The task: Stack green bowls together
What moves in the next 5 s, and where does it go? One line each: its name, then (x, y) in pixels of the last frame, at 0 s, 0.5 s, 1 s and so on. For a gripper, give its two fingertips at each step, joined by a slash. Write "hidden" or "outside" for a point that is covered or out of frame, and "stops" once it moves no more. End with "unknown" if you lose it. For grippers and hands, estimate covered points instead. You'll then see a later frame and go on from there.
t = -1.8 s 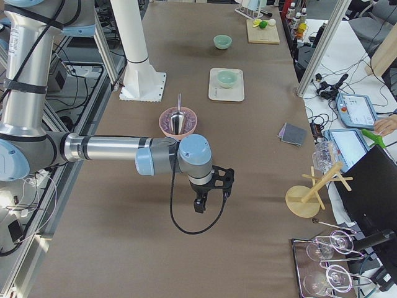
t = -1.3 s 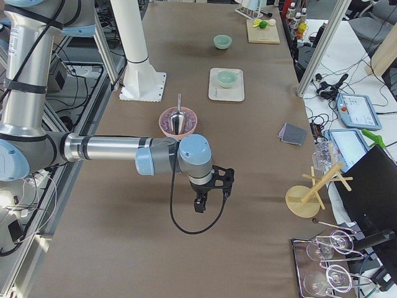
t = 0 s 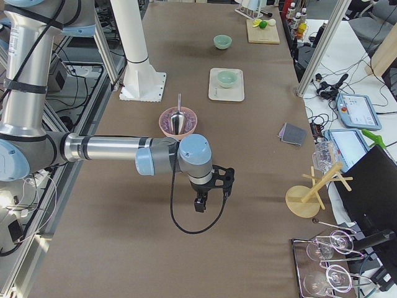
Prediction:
robot's left gripper: outside outside outside outside outside/(223, 2) (224, 8)/(226, 11) (224, 16)/(225, 20) (224, 21)/(225, 26) (225, 22)/(226, 28) stops
robot's right gripper: (209, 186)/(204, 208) (209, 186)/(204, 208) (208, 187)/(203, 209) (210, 180)/(206, 202) (219, 177)/(219, 199) (230, 157)/(231, 177) (217, 149)/(219, 167) (201, 158)/(204, 174) (198, 163)/(201, 178) (198, 167)/(201, 181) (199, 171)/(200, 177)

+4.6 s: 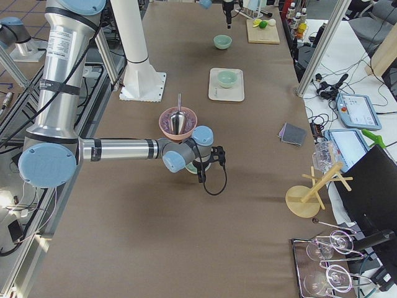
green bowl: (223, 42) (223, 42) (223, 42) (222, 42) (222, 43) (225, 44) (227, 50) (226, 62) (226, 69) hidden hidden
green bowl: (197, 161) (200, 157) (203, 153) (209, 148) (216, 142) (225, 130) (234, 114) (238, 101) (239, 91) (238, 85) (235, 78)
robot's left gripper: (225, 23)/(226, 29) (225, 24)/(227, 30) (225, 27)/(226, 32) (221, 33)/(221, 39) (219, 37)/(219, 39) (219, 39)/(219, 39) (225, 45)/(225, 46) (223, 60)/(223, 61) (223, 65)/(223, 65) (224, 66)/(225, 69) (227, 50)/(229, 54)
robot's right gripper: (199, 168)/(201, 181) (199, 172)/(199, 174) (203, 165)/(203, 165) (214, 156)/(214, 157) (218, 153)/(218, 154) (225, 142)/(225, 143) (233, 124)/(233, 125) (236, 109)/(236, 109) (236, 102)/(236, 102) (235, 96)/(235, 97) (231, 85)/(230, 85)

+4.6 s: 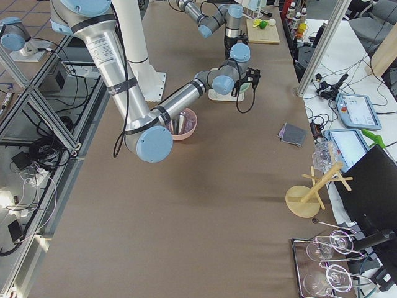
green bowl: (238, 83) (234, 77) (230, 70) (228, 69) (228, 73) stops
robot's left gripper: (225, 64)/(226, 68) (228, 44)/(229, 48) (229, 31)/(230, 34) (229, 29)/(230, 32) (229, 28)/(231, 31) (232, 22)/(233, 25) (234, 8)/(232, 13) outside/(224, 4) outside/(219, 3) outside/(220, 0) outside
robot's right gripper: (234, 93)/(234, 94) (230, 82)/(230, 83) (228, 73)/(227, 74) (227, 74)/(226, 74) (228, 72)/(226, 80) (243, 84)/(239, 98) (252, 131)/(252, 148) (241, 180)/(245, 200) (234, 197)/(238, 219) (236, 196)/(241, 219) (238, 196)/(244, 218)

